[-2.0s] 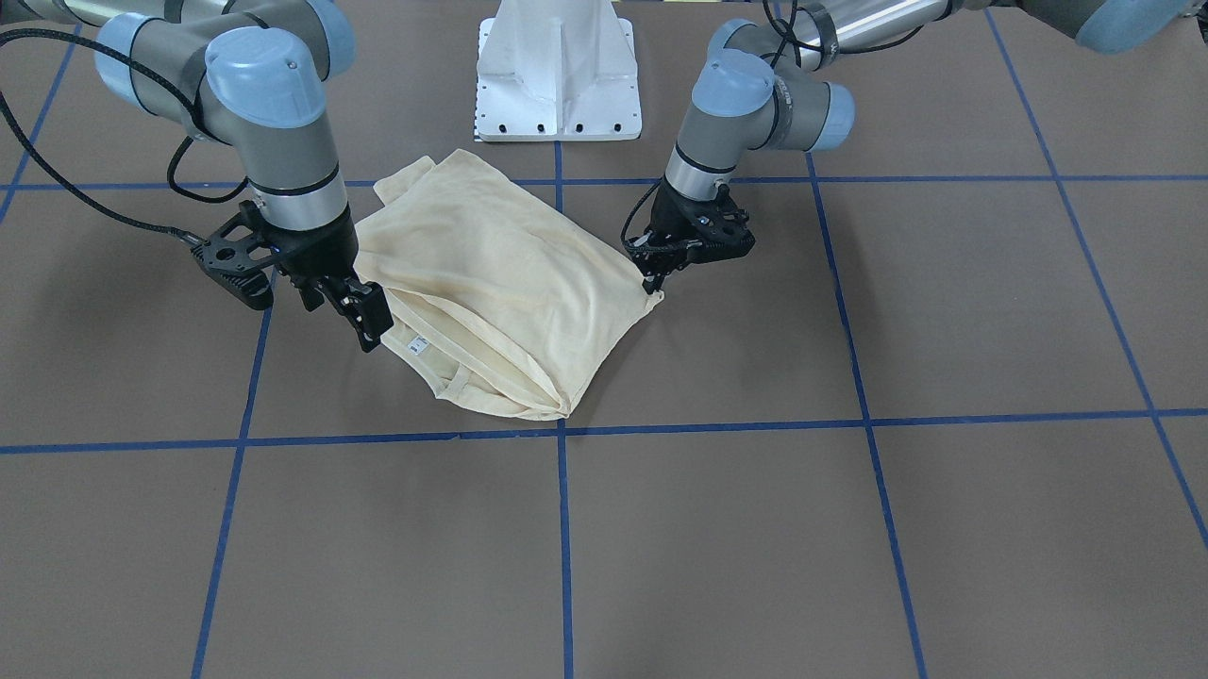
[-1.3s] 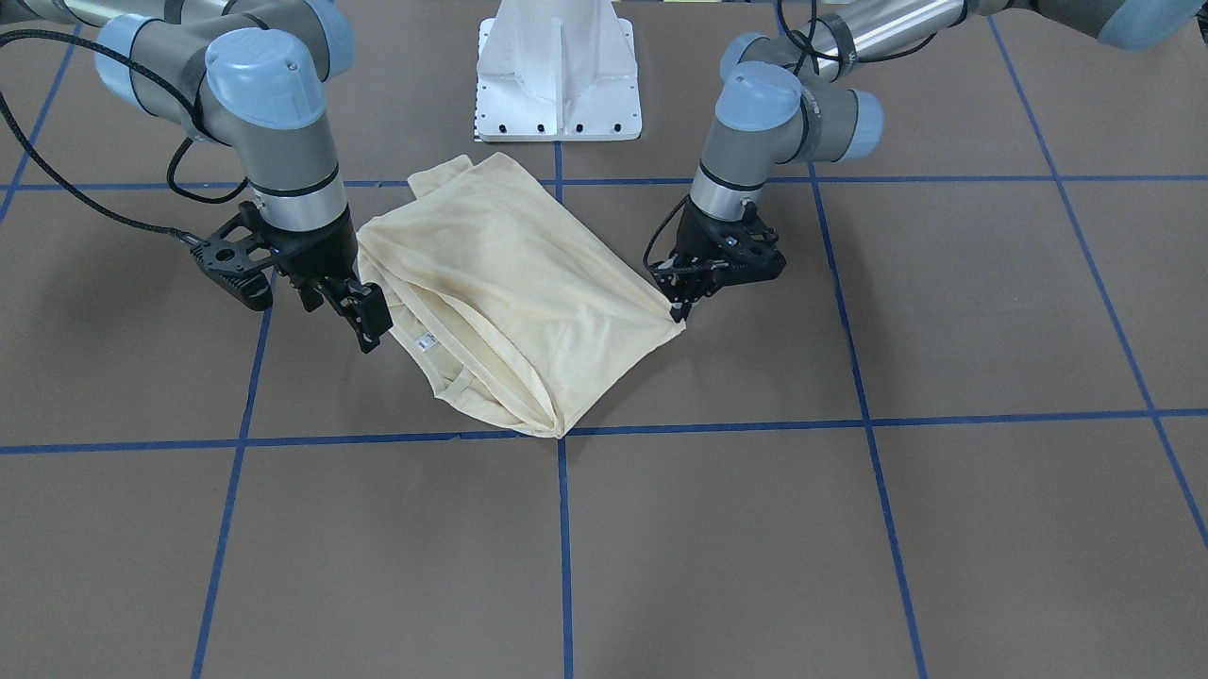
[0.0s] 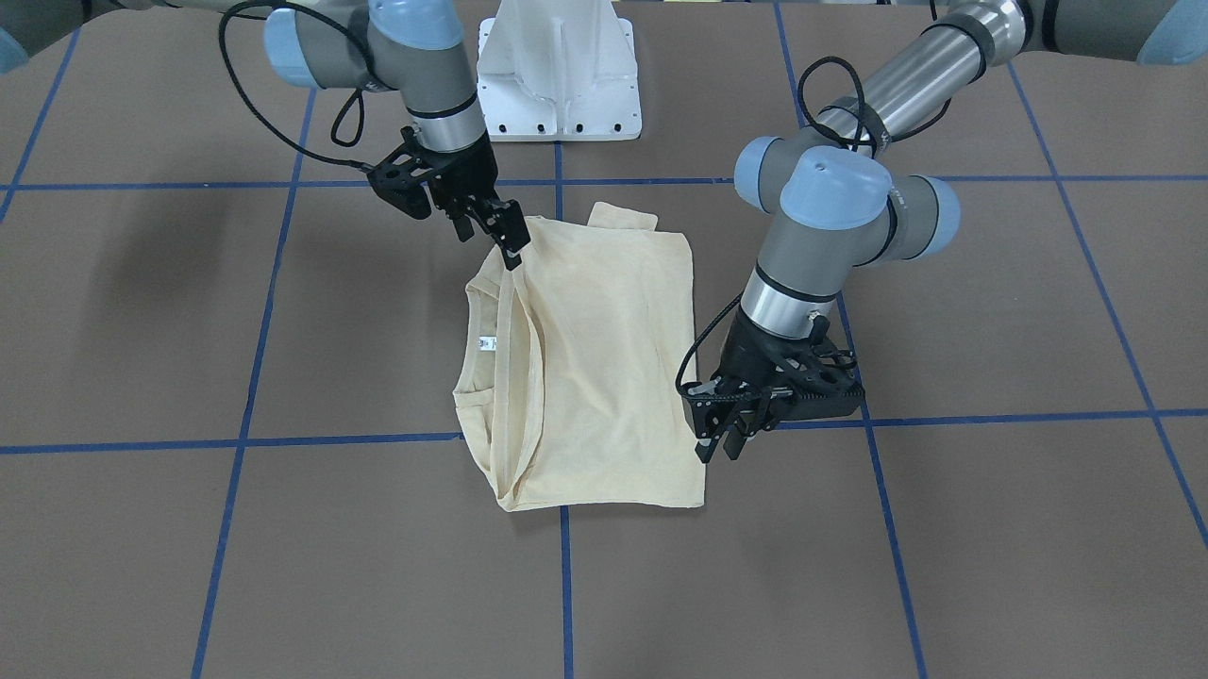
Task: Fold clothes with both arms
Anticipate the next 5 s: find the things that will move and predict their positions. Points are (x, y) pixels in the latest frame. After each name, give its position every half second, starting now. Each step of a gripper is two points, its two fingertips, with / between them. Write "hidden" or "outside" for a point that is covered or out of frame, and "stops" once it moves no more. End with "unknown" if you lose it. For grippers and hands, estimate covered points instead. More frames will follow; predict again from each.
cream T-shirt: (583, 362) (583, 362) (583, 362) (583, 362) (582, 359) (579, 354) (576, 348) (573, 341) stops
robot's left gripper: (730, 452)/(704, 455) (731, 443)/(705, 445) (732, 440)/(705, 443) (731, 439)/(705, 441) (730, 438)/(704, 440) (733, 407)/(707, 409) (694, 284)/(675, 286) (670, 235)/(654, 240) (666, 223)/(650, 228) stops
robot's right gripper: (522, 258)/(481, 232) (529, 245)/(494, 217) (527, 254)/(496, 227) (524, 254)/(503, 236) (515, 246)/(514, 246) (508, 239)/(508, 238) (498, 222)/(497, 221) (494, 215)/(493, 214) stops

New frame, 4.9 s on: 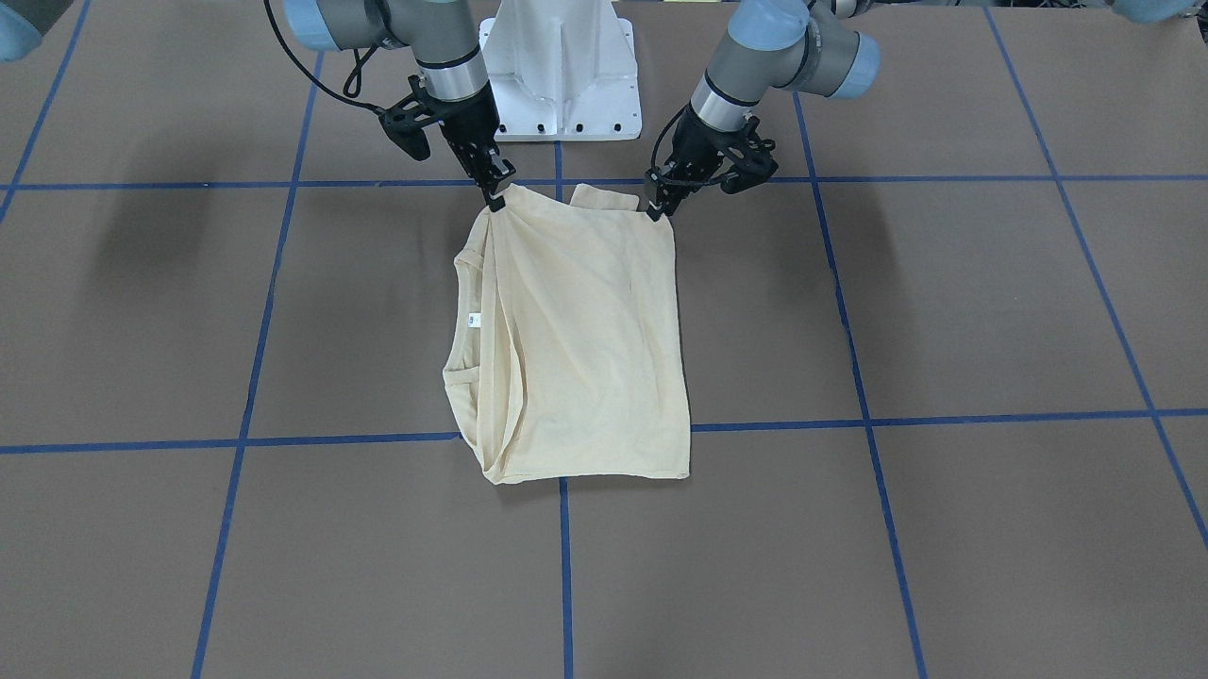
cream T-shirt: (572, 338) (572, 338) (573, 312) (574, 294) (574, 321) (583, 353) (583, 367) (583, 381) stops
robot's left gripper: (662, 216)/(649, 220) (656, 217)/(655, 217) (657, 194)/(657, 194) (655, 139)/(655, 139) (679, 253)/(678, 253) (722, 375)/(722, 375) (764, 459)/(744, 467) (813, 483)/(785, 491) (958, 479)/(923, 476) outside/(1181, 449) outside
robot's right gripper: (497, 209)/(497, 209) (498, 209)/(497, 208) (496, 203)/(496, 203) (484, 172)/(484, 171) (480, 254)/(479, 253) (486, 374)/(485, 373) (498, 488)/(477, 466) (425, 560)/(370, 512) (189, 579)/(113, 550) outside outside

